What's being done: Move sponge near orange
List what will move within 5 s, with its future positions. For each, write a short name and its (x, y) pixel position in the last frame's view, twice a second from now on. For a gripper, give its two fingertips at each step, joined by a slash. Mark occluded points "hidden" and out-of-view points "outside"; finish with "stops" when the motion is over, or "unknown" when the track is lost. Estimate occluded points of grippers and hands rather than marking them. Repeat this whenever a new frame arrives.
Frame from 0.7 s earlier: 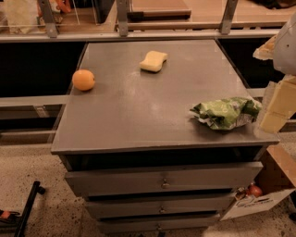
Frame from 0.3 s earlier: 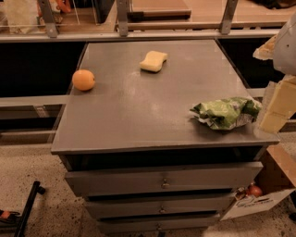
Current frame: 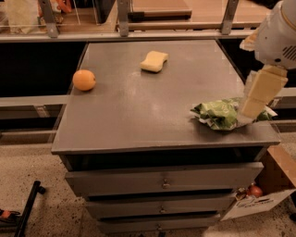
robot gripper with cream fingers: (241, 122)/(241, 46) (214, 88)/(218, 36) (198, 72)/(203, 34) (188, 65)/(192, 35) (177, 57)/(181, 37) (163, 56)/(173, 37) (155, 54)/(166, 37) (153, 58)/(165, 41) (151, 62)/(163, 46) (149, 66)/(162, 50) (148, 71)/(161, 52)

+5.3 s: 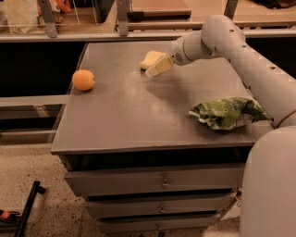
yellow sponge: (154, 62) (154, 62) (151, 62) (151, 61) (150, 59) (149, 56) (147, 54) (140, 57) (132, 61) (123, 65) (118, 70)
robot gripper with cream fingers: (147, 75)/(161, 53) (145, 75)/(159, 53) (147, 69)/(155, 55) (148, 67)/(155, 54) (148, 65)/(153, 53) (146, 63)/(151, 52) (144, 61)/(149, 51) (138, 65)/(142, 54) (131, 69)/(134, 58) (123, 73)/(125, 62) (118, 78)/(119, 68)

